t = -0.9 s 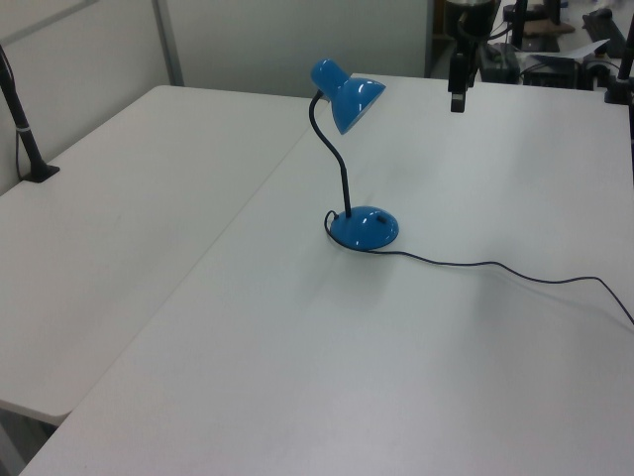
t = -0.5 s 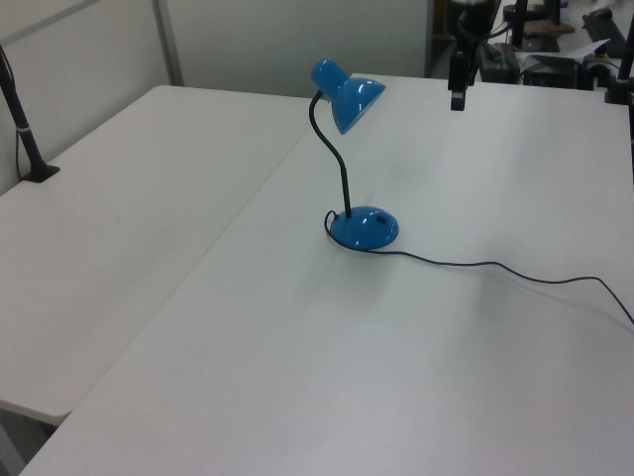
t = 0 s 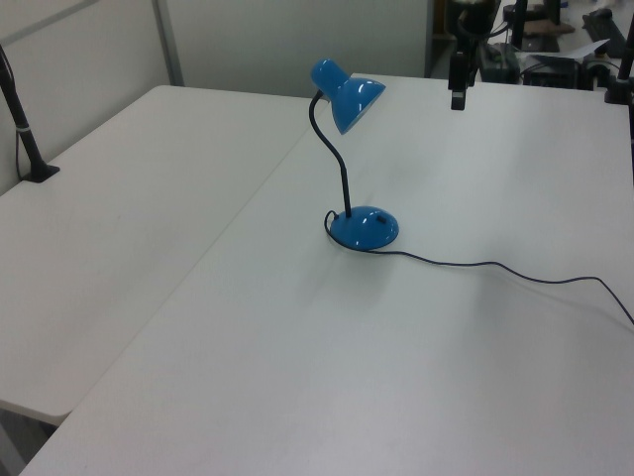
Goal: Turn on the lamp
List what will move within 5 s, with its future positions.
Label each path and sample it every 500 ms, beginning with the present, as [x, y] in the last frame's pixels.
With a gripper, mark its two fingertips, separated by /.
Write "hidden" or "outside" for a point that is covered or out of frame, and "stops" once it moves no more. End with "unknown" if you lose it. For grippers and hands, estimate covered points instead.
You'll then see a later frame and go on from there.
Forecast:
gripper: [468, 87]/[458, 108] [464, 100]/[462, 105] [461, 102]/[461, 102] [441, 129]/[441, 130] [425, 181]/[425, 181] [407, 195]/[407, 195] [393, 206]/[392, 206] [385, 210]/[385, 210] [381, 212]/[381, 212] [377, 212]/[377, 212] [375, 210]/[375, 210]

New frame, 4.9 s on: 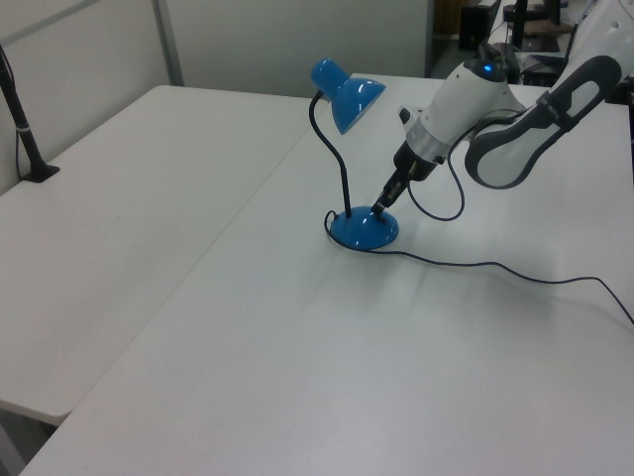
gripper: [376, 212]/[375, 212] [377, 211]/[377, 211] [382, 213]/[381, 213] [382, 215]/[382, 215] [378, 216]/[378, 216] [378, 216]/[378, 216] [377, 215]/[377, 215] [376, 215]/[376, 215] [374, 216]/[374, 216] [387, 216]/[387, 216] [438, 188]/[438, 189]

